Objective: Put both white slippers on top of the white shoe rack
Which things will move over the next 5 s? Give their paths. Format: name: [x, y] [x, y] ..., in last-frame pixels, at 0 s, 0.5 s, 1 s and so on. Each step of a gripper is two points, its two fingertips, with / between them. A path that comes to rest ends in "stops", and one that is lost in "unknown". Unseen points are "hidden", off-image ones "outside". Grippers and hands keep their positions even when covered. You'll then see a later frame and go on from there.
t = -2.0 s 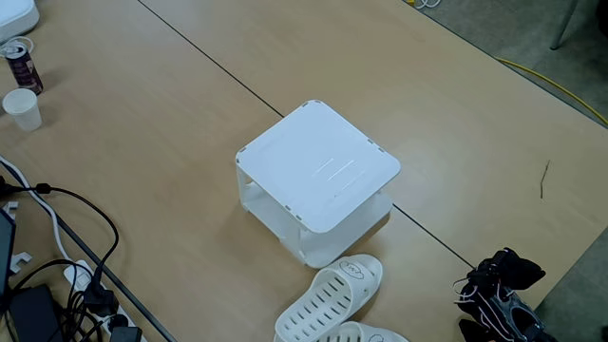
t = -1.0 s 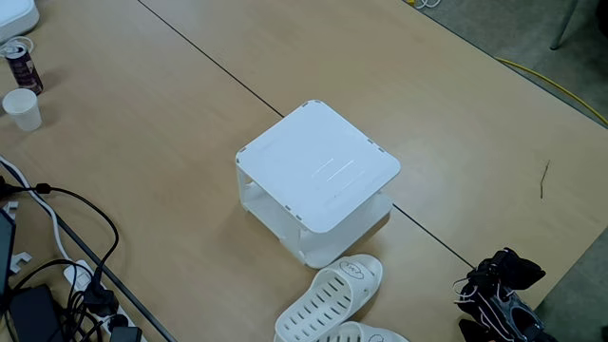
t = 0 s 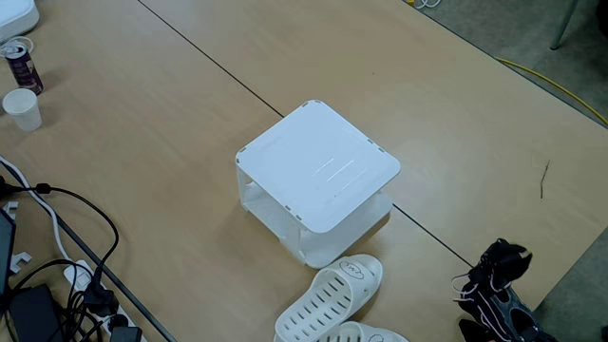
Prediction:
white slipper: [330, 299] [330, 299] [330, 299] [330, 299] [330, 299] [329, 299] [325, 298] [308, 291] stops
gripper: [527, 246]/[526, 245] [486, 164]/[486, 164] [443, 181]/[443, 181] [392, 271]/[392, 272] [381, 310]/[381, 310] [364, 321]/[365, 321] [363, 311]/[363, 312] [335, 301]/[336, 301] [348, 308]/[348, 309] [389, 302]/[389, 303] [406, 335]/[412, 336]

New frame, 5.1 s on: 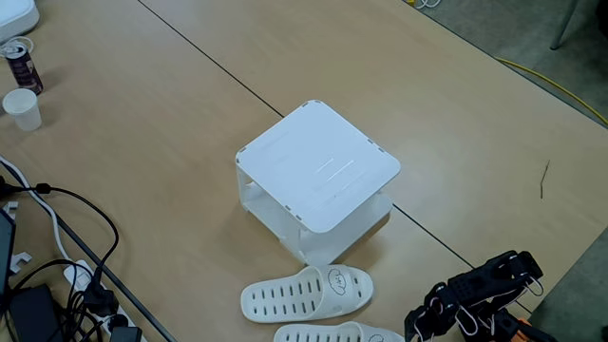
white slipper: [340, 340] [337, 340] [335, 340] [333, 340] [330, 339] [323, 338] [318, 332] [306, 299] [298, 229] [296, 192] [299, 183]
gripper: [405, 340]/[411, 340] outside outside outside outside outside [348, 329]/[349, 329] [349, 289]/[348, 290] [334, 224]/[334, 225] [322, 196]/[321, 197] [329, 177]/[329, 179]

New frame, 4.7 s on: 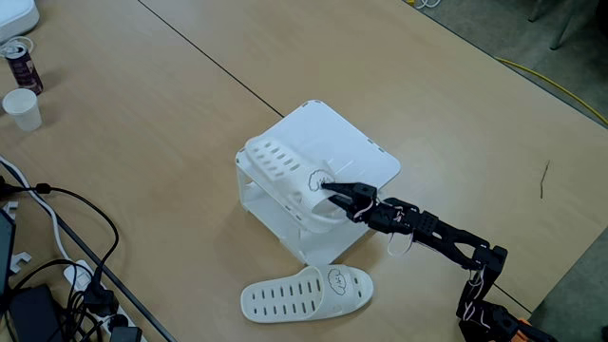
gripper: [325, 185]/[325, 187] [326, 181]/[325, 182] [325, 182]/[325, 183] [321, 184]/[321, 186] [320, 187]/[320, 198] [327, 191]/[327, 202] [338, 202]/[337, 213] [330, 232]/[330, 243] [336, 210]/[337, 221] [342, 203]/[342, 215] [333, 242]/[336, 254]

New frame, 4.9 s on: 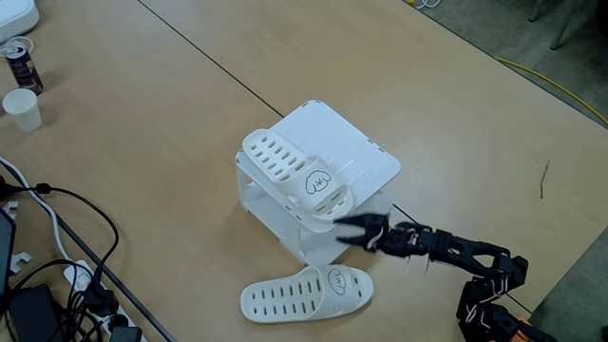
white slipper: [308, 294] [308, 294] [308, 294] [308, 294] [306, 295] [305, 295] [303, 296] [299, 296] [292, 302] [270, 294] [274, 214]
gripper: [334, 224]/[336, 236] [344, 270]/[349, 280] [353, 271]/[360, 281] [345, 270]/[350, 281] [343, 272]/[348, 282] [347, 265]/[352, 275] [345, 272]/[350, 282] [327, 280]/[332, 290] [321, 280]/[322, 281] [304, 298]/[305, 299] [310, 204]/[310, 205]

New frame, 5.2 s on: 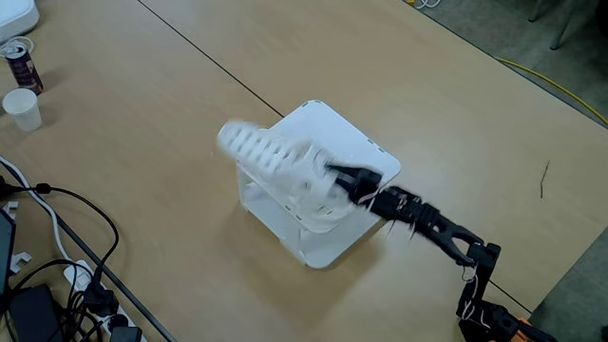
white slipper: [284, 165] [320, 140] [336, 134] [338, 142] stops
gripper: [331, 163]/[330, 164] [366, 129]/[366, 130] [362, 146]/[362, 147] [362, 147]/[361, 156] [367, 152]/[366, 165] [389, 161]/[386, 174] [395, 170]/[392, 183] [392, 173]/[390, 185] [391, 168]/[389, 181] [388, 165]/[386, 179] [401, 180]/[397, 191]

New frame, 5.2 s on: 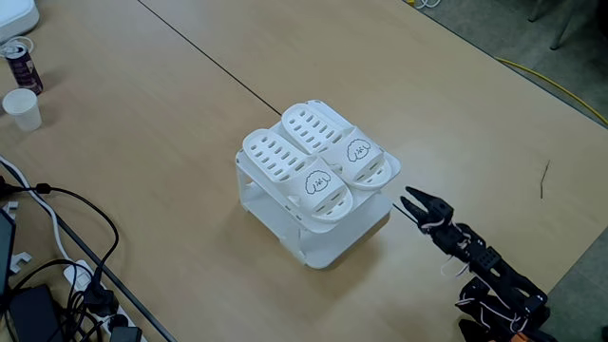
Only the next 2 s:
gripper: [407, 188]/[404, 193] [440, 191]/[439, 191] [511, 231]/[510, 231] [541, 264]/[540, 264] [541, 265]/[541, 264]

